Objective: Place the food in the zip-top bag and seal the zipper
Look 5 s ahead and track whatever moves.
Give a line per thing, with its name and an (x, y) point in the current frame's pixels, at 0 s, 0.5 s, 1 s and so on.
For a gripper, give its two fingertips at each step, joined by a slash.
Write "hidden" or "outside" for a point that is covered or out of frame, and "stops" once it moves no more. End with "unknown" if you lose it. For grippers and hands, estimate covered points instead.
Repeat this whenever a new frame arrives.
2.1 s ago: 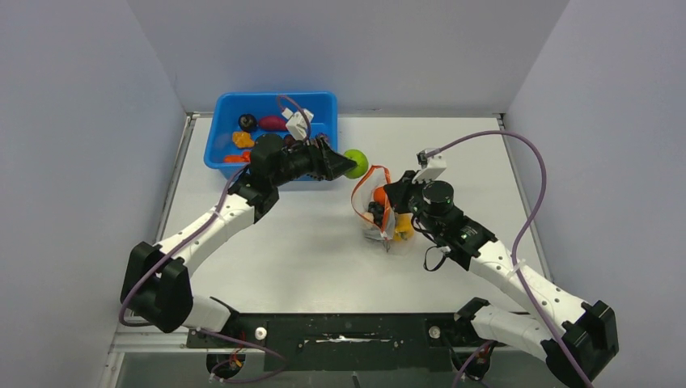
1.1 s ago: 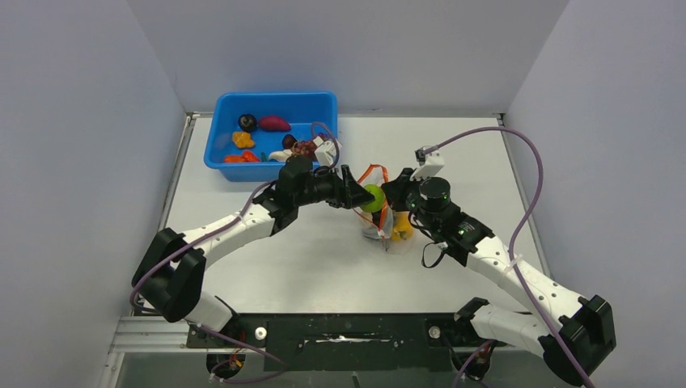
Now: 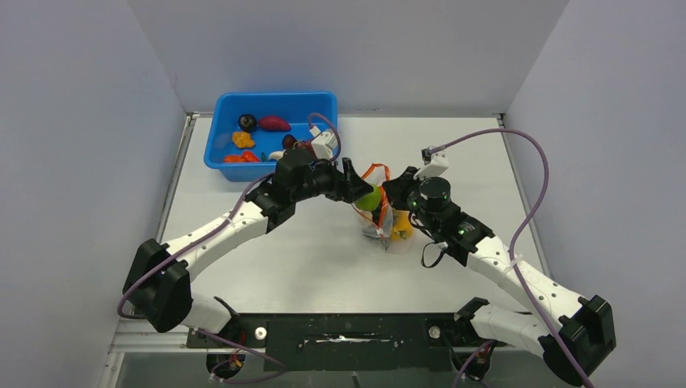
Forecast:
round green fruit: (369, 197) (367, 198) (362, 194) (368, 187) (370, 183) (363, 200) stops
clear zip-top food bag with orange zipper: (383, 208) (382, 207) (379, 203) (382, 197) (384, 194) (379, 206) (380, 209) (381, 209) (378, 210) (370, 214) (363, 219)
robot's left gripper: (355, 182)/(372, 188) (355, 182)/(373, 188) (351, 191)/(361, 202) (361, 213)/(371, 223) (361, 207)/(373, 219) (362, 207)/(374, 219) (366, 215)/(376, 224) (373, 223)/(375, 225) (361, 221)/(363, 224) (349, 206)/(350, 210) (348, 206)/(349, 210)
robot's right gripper: (385, 184)/(386, 184) (384, 184)/(386, 184) (382, 173)/(383, 174) (385, 161)/(386, 162) (394, 160)/(395, 161) (385, 180)/(386, 181) (385, 184)/(386, 185) (387, 183)/(390, 189) (393, 181)/(415, 180) (367, 215)/(380, 194) (356, 221)/(364, 196)

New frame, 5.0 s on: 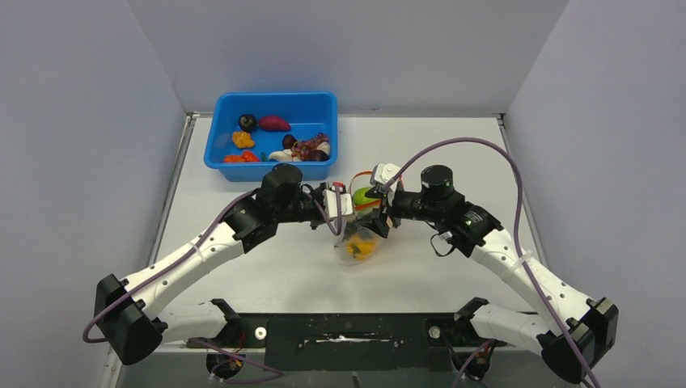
clear zip-top food bag with orange zipper: (363, 219) (363, 220) (363, 222) (362, 223) (362, 224) (362, 226) (364, 229) (364, 231) (364, 232) stops
robot's left gripper: (348, 206)/(349, 210) (342, 199)/(345, 214) (331, 208)/(340, 224) (342, 209)/(348, 223) (345, 217)/(345, 219) (343, 221)/(344, 223) (343, 226)/(344, 228) stops
robot's right gripper: (356, 221)/(364, 196) (355, 214)/(355, 212) (361, 215)/(362, 213) (359, 216)/(359, 214) (358, 218)/(359, 214) (353, 216)/(358, 197) (340, 224)/(340, 210) (342, 225)/(341, 221) (343, 226)/(343, 222) (348, 225)/(348, 221) (354, 221)/(354, 217)

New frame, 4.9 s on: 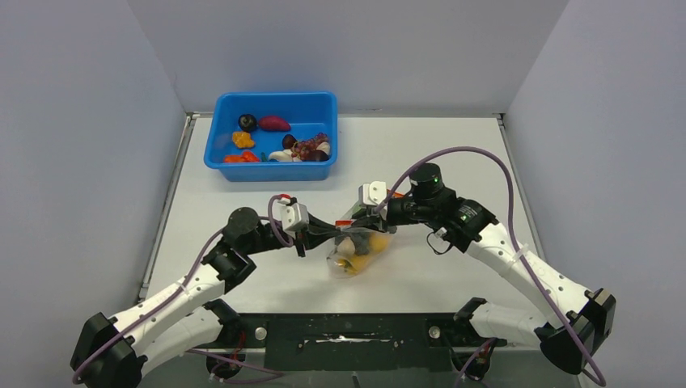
clear zip-top food bag with orange zipper: (362, 236) (361, 238) (360, 239) (360, 239) (360, 240) (359, 243) (359, 243) (358, 244) (351, 246) (345, 244) (344, 241)
robot's left gripper: (340, 229)/(341, 231) (342, 219)/(345, 231) (342, 215)/(346, 229) (345, 219)/(346, 221) (344, 221)/(345, 223) (342, 221)/(343, 223) (341, 216)/(344, 227) (343, 225)/(343, 227) (339, 225)/(339, 227) (323, 216)/(324, 218) (313, 210)/(314, 212)

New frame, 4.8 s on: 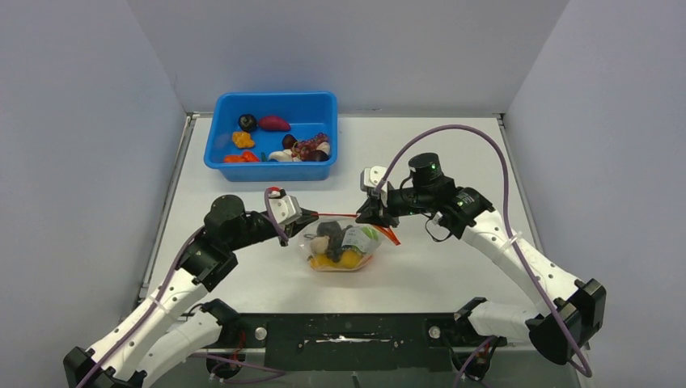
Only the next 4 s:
round green fruit: (369, 237) (367, 245) (366, 247) (378, 241) (396, 234) (415, 226) (446, 215) (454, 212) (454, 212)
clear zip-top food bag with orange zipper: (343, 242) (345, 239) (349, 236) (360, 231) (374, 225) (389, 218) (423, 203) (431, 199) (431, 199)
robot's left gripper: (317, 213)/(318, 215) (312, 208)/(313, 210) (308, 204)/(309, 206) (308, 202)/(309, 204) (297, 187)/(307, 197) (289, 178)/(311, 196) (285, 179)/(309, 193) (280, 178)/(305, 186) (267, 167)/(296, 171)
robot's right gripper: (357, 218)/(357, 214) (372, 219)/(373, 215) (392, 222)/(393, 218) (412, 220)/(414, 216) (408, 217)/(410, 213) (436, 191)/(440, 190) (475, 189)/(492, 192) (463, 175)/(500, 183) (448, 166)/(482, 173)

